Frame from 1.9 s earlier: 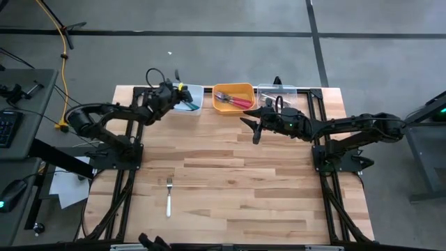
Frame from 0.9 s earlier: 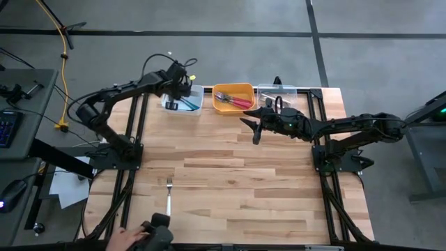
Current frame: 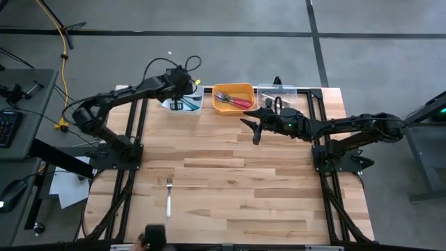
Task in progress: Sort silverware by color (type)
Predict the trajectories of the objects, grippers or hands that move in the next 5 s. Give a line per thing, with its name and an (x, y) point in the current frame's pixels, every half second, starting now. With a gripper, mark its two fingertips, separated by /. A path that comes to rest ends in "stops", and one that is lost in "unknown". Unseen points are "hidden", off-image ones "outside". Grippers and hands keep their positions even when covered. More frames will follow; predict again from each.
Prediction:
white-handled fork: (169, 197) (169, 197) (169, 197) (169, 197) (169, 197) hidden (210, 167) (210, 168) (210, 168) hidden hidden
robot's left gripper: (179, 87)/(179, 89) (177, 139)/(177, 139) (161, 189)/(165, 190) (164, 189)/(170, 189) (170, 189)/(171, 189) (200, 162)/(200, 162) (214, 157)/(215, 158) (216, 166)/(214, 170) (215, 168)/(213, 172) (212, 166)/(212, 167) (216, 154)/(216, 154)
robot's right gripper: (240, 119)/(243, 113) (242, 119)/(242, 117) (242, 118)/(242, 118) (242, 118)/(242, 118) (242, 121)/(242, 121) (243, 122)/(243, 122) (244, 121)/(244, 121) (245, 121)/(245, 121) (245, 121)/(245, 121) (245, 121)/(245, 121) (245, 130)/(245, 130)

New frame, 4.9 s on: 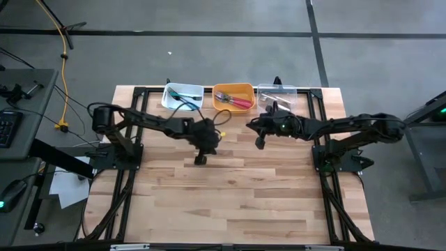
white-handled fork: hidden (222, 154) (223, 154) (224, 153) (226, 153) (238, 139) (258, 117) (275, 98) (274, 96) (273, 98) (273, 101)
robot's left gripper: (215, 154)/(215, 154) (219, 153)/(219, 153) (220, 153)/(220, 153) (221, 153)/(221, 153) (222, 153)/(222, 153) (221, 150)/(221, 152) (213, 143)/(213, 145) (210, 141)/(210, 143) stops
robot's right gripper: (246, 125)/(246, 125) (237, 144)/(238, 141) (234, 151)/(234, 144) (230, 154)/(229, 147) (229, 152)/(229, 150) (232, 147)/(232, 147) (264, 115)/(264, 115) (278, 97)/(278, 97) (276, 93)/(276, 93) (275, 97)/(275, 97) (273, 97)/(275, 96)

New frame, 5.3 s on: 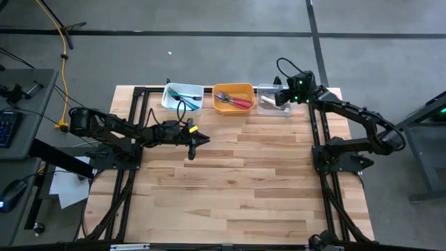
robot's left gripper: (210, 138)/(210, 140) (211, 140)/(211, 140) (210, 139)/(210, 139) (199, 136)/(199, 136) (193, 135)/(193, 135) (188, 129)/(188, 129) (180, 124)/(180, 124) (174, 125)/(174, 125) stops
robot's right gripper: (275, 94)/(280, 92) (264, 97)/(264, 97) (256, 121)/(256, 121) (269, 129)/(269, 129) (275, 129)/(275, 129) (281, 125)/(281, 125) (284, 119)/(284, 119) (286, 116)/(286, 116) stops

